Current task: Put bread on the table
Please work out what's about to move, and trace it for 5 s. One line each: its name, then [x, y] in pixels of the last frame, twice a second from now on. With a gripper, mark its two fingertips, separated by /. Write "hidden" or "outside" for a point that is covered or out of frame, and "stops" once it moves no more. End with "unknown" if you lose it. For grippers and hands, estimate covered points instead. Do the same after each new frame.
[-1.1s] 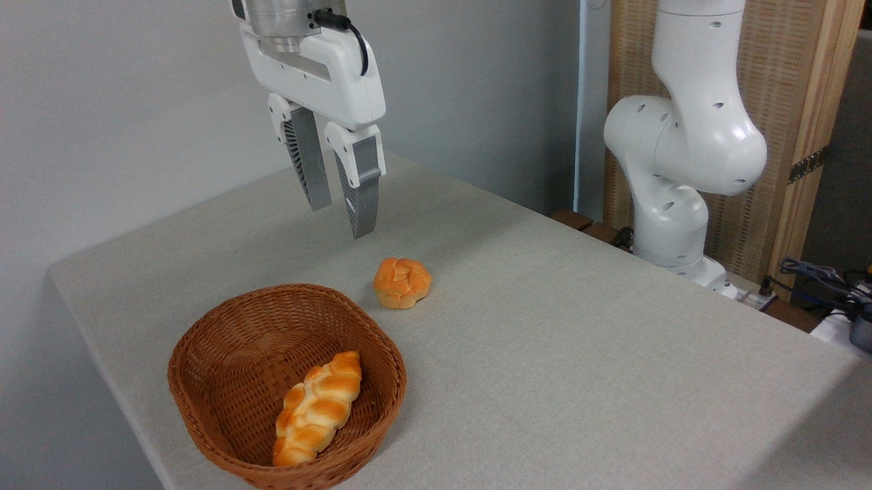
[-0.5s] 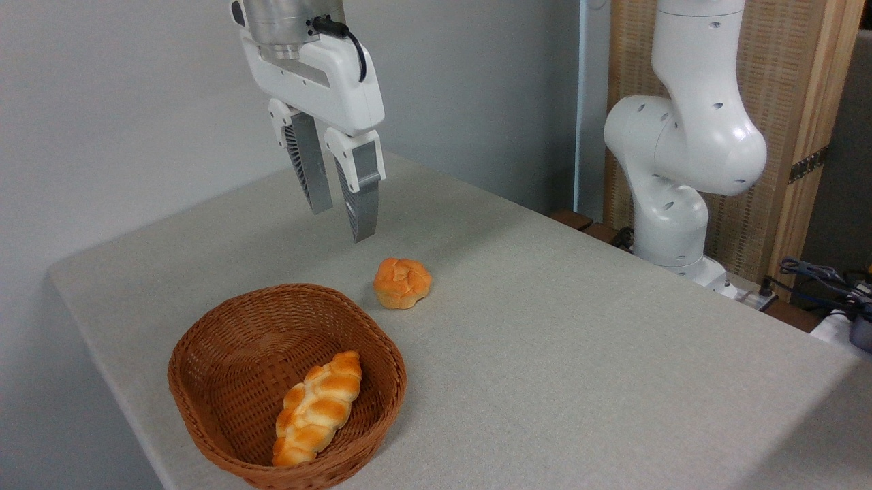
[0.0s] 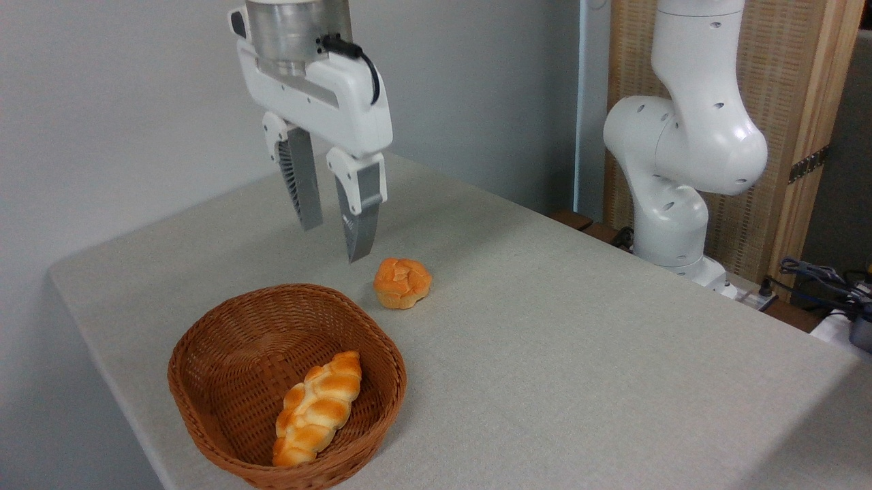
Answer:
braided bread loaf: [317, 407] [317, 407] [317, 407] [317, 407] [316, 407] [312, 407] [318, 399] [362, 360] [406, 321] [438, 301] [455, 308]
robot gripper: [311, 227]/[358, 260] [274, 298]/[330, 329] [275, 359]/[331, 389] [298, 381]/[353, 408] [296, 384]/[349, 408] [301, 382]/[340, 402] [315, 374]/[343, 389] [362, 339]/[386, 354] [410, 304]/[430, 318] [443, 286]/[461, 300] [455, 294]/[473, 309]

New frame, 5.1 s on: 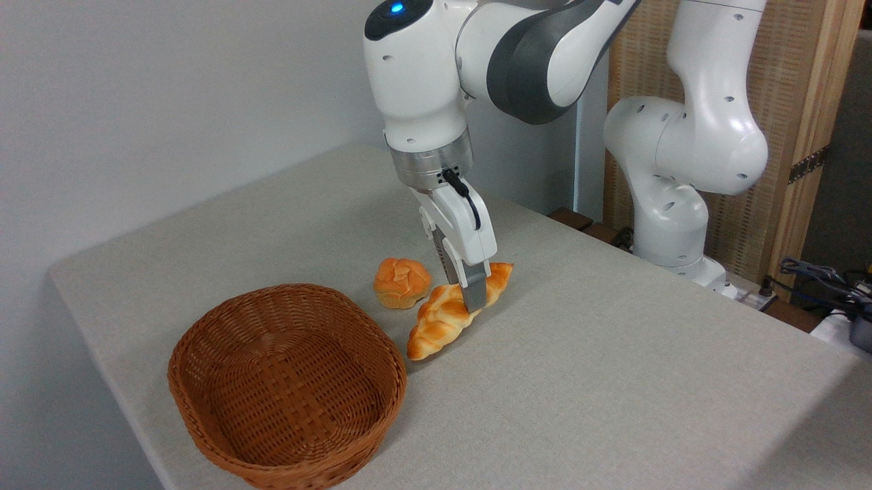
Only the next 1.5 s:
braided bread loaf: [458, 309] [471, 327] stops
robot gripper: [458, 295]/[476, 310] [452, 280]/[482, 317] [378, 260]/[414, 295] [304, 240]/[345, 274]

